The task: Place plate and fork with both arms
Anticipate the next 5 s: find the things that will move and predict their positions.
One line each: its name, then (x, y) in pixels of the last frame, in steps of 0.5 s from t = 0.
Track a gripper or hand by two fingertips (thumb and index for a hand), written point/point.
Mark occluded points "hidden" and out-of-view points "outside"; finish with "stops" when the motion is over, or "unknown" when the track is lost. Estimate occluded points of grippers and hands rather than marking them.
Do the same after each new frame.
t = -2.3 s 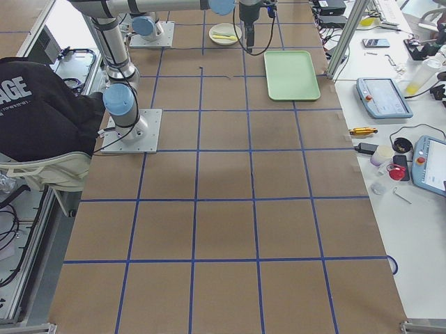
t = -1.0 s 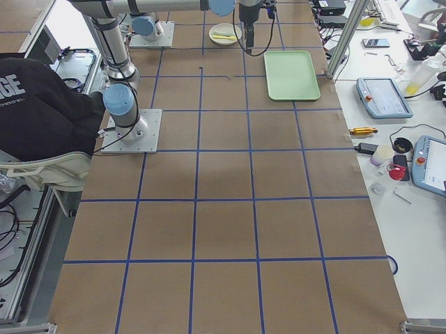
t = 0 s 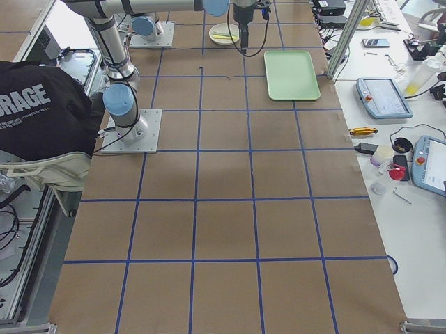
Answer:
white round plate: (225, 33) (225, 33) (225, 33) (225, 33) (225, 33) (226, 33) (235, 30) (248, 34) (264, 40) (280, 47) (292, 59)
yellow plastic fork: (224, 37) (224, 37) (224, 37) (224, 37) (224, 37) (225, 37) (234, 34) (248, 37) (263, 44) (279, 51) (290, 62)
right gripper: outside outside outside outside (222, 26)/(222, 22) (222, 27)/(222, 24) (231, 23)/(231, 21) (244, 26)/(244, 24) (259, 32)/(259, 30) (275, 39)/(274, 37) (285, 50)/(283, 48)
person's right hand: outside outside (54, 67)/(60, 65) (53, 67)/(57, 65) (50, 67)/(55, 65) (47, 68)/(53, 67) (43, 69)/(49, 66) stops

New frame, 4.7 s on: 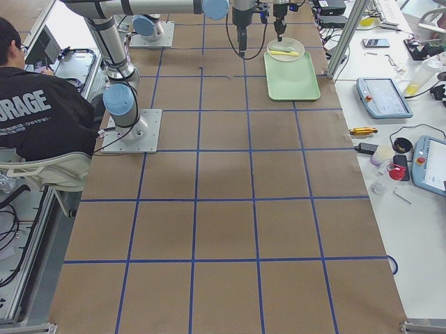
white round plate: (286, 49) (295, 65) (295, 68) stops
yellow plastic fork: (284, 53) (293, 67) (293, 71) stops
left gripper: (242, 56)/(242, 54) (242, 56)/(242, 54) (242, 56)/(242, 54) (242, 56)/(242, 54) (242, 57)/(242, 54) (243, 58)/(243, 55) (245, 57)/(245, 54) (249, 57)/(249, 54) (268, 63)/(268, 60) (284, 68)/(283, 65) (286, 71)/(286, 67)
right gripper: (280, 41)/(279, 39) (287, 55)/(286, 53) (287, 58)/(283, 56) (286, 59)/(280, 57) (274, 39)/(269, 37) (266, 24)/(261, 23) outside outside outside outside outside

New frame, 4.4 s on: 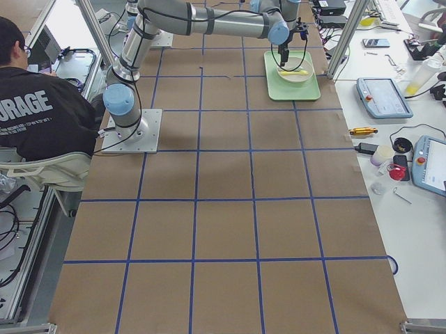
yellow plastic fork: (293, 73) (293, 73) (293, 73) (293, 73) (293, 73) (293, 73) (293, 72) (293, 71) (295, 79) (296, 89) (296, 90)
left gripper: (283, 68)/(283, 65) (286, 70)/(285, 67) (289, 73)/(288, 69) (289, 74)/(289, 71) (288, 75)/(288, 72) (287, 75)/(287, 72) (287, 74)/(287, 72) (287, 73)/(287, 70) (288, 81)/(288, 79) (289, 91)/(289, 89) (279, 84)/(279, 82)

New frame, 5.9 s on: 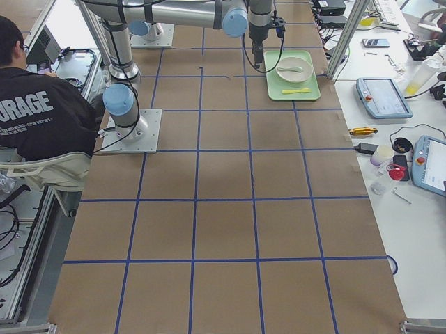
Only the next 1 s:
left gripper: (258, 69)/(258, 66) (252, 66)/(252, 64) (247, 64)/(247, 61)

